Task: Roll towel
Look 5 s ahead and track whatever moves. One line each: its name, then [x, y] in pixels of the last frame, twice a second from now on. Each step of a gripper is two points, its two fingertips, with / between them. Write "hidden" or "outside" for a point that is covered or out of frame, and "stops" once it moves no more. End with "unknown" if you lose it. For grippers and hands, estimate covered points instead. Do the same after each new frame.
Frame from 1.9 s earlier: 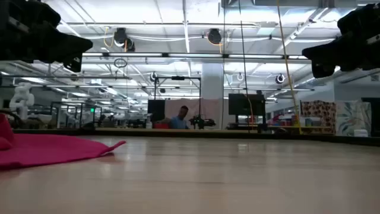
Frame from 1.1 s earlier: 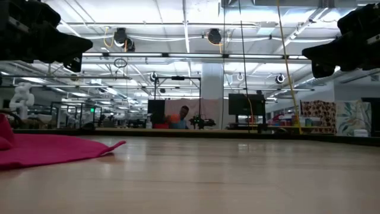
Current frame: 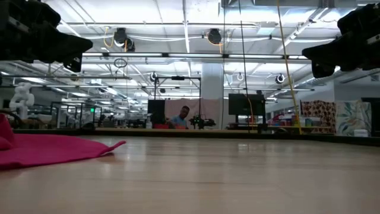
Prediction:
pink towel: [37, 147] [37, 147] [37, 147] [37, 147] [37, 147] [37, 147] [37, 147] [37, 147] [37, 147] [39, 147] [59, 140]
left gripper: [93, 44]/[90, 43] [93, 44]/[90, 43] [93, 43]/[91, 42] [93, 41]/[91, 40] [95, 38]/[92, 37] [97, 18]/[95, 17] [100, 6]/[97, 6] [98, 43]/[100, 43] [80, 113]/[95, 112] [73, 141]/[84, 139] [99, 128]/[102, 125]
right gripper: [302, 53]/[304, 51] [302, 53]/[304, 51] [301, 56]/[304, 54] [301, 59]/[303, 57] [300, 63]/[303, 61] [299, 68]/[301, 67] [298, 70]/[300, 68] [298, 69]/[300, 68] [297, 69]/[299, 67] [302, 48]/[304, 46] [299, 31]/[302, 28]

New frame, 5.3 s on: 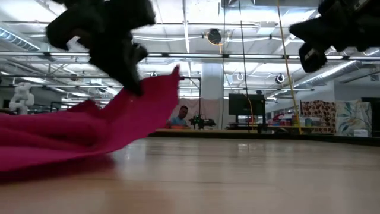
pink towel: [84, 130] [172, 107] [177, 106] [182, 103] [186, 100] [191, 97] [201, 99] [210, 102] [220, 104] [227, 104] [236, 105]
left gripper: [140, 96]/[142, 93] [178, 54]/[180, 51] [182, 48]/[185, 45] [183, 46]/[186, 43] [184, 45]/[187, 42] [185, 44]/[188, 40] [152, 56]/[157, 51] [119, 67]/[125, 62] [85, 79]/[94, 73] [159, 36]/[163, 33] outside
right gripper: [289, 30]/[292, 28] [234, 47]/[236, 42] [217, 47]/[215, 39] [216, 39]/[215, 33] [214, 31]/[215, 26] [213, 23]/[215, 20] outside outside outside outside outside

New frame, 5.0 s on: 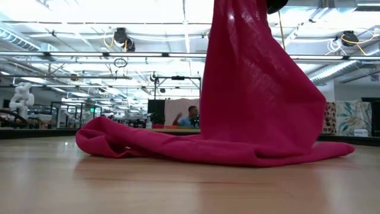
pink towel: [236, 105] [236, 106] [230, 106] [198, 102] [180, 101] [178, 101] [180, 101] [179, 104] [184, 91] [186, 79] [182, 90]
left gripper: outside [236, 1]/[229, 0] [220, 14]/[220, 11] outside outside outside outside [177, 11]/[179, 8] outside outside [103, 16]/[105, 13]
right gripper: outside [240, 0]/[242, 0] [239, 0]/[240, 0] [284, 76]/[280, 72] [289, 132]/[284, 125] [285, 143]/[281, 138] [283, 146]/[278, 143] [276, 135]/[273, 132] [259, 49]/[258, 48] [260, 0]/[260, 0] [268, 20]/[266, 18]

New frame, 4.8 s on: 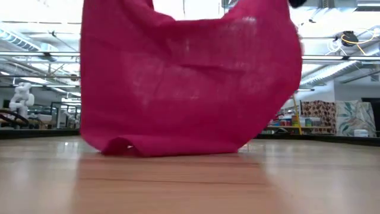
pink towel: [184, 77] [181, 103] [182, 116] [186, 117] [196, 123] [206, 125] [211, 126] [211, 127] [211, 126] [207, 120] [190, 84]
left gripper: outside [102, 21]/[105, 18] [99, 55]/[103, 52] [96, 63]/[100, 60] [101, 89]/[105, 86] [106, 101]/[112, 97] [119, 80]/[124, 75] [137, 102]/[142, 95] [126, 131]/[136, 126] [118, 123]/[122, 121] outside
right gripper: [267, 0]/[266, 0] [271, 41]/[269, 38] [285, 74]/[282, 70] [292, 68]/[289, 65] [291, 68]/[288, 65] [290, 67]/[287, 63] [289, 66]/[286, 63] [288, 66]/[285, 62] [287, 65]/[284, 62] [287, 65]/[284, 62] outside

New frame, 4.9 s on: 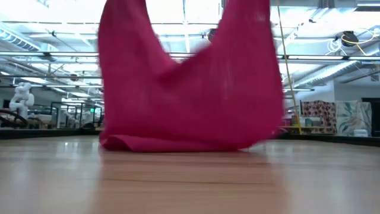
pink towel: [190, 84] [190, 83] [190, 81] [190, 99] [183, 114] [192, 110] [206, 102] [217, 95] [223, 94] [225, 98] [225, 103]
right gripper: outside outside outside outside [369, 19]/[363, 15] [371, 40]/[366, 37] [374, 67]/[368, 64] [375, 83]/[370, 80] outside outside outside

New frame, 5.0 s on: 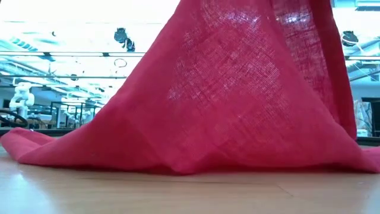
pink towel: [225, 103] [241, 104] [258, 117] [258, 125] [250, 129] [254, 138] [254, 139] [252, 112] [237, 116] [237, 132] [235, 137]
left gripper: outside [157, 46]/[160, 44] [98, 99]/[109, 92] [59, 135]/[74, 128] [66, 135]/[81, 130] [145, 104]/[152, 100] [171, 130]/[176, 128] [133, 143]/[137, 140] [84, 137]/[88, 136] [47, 130]/[53, 127] outside
right gripper: outside outside outside outside outside outside outside outside [313, 49]/[310, 45] [350, 90]/[346, 85] outside

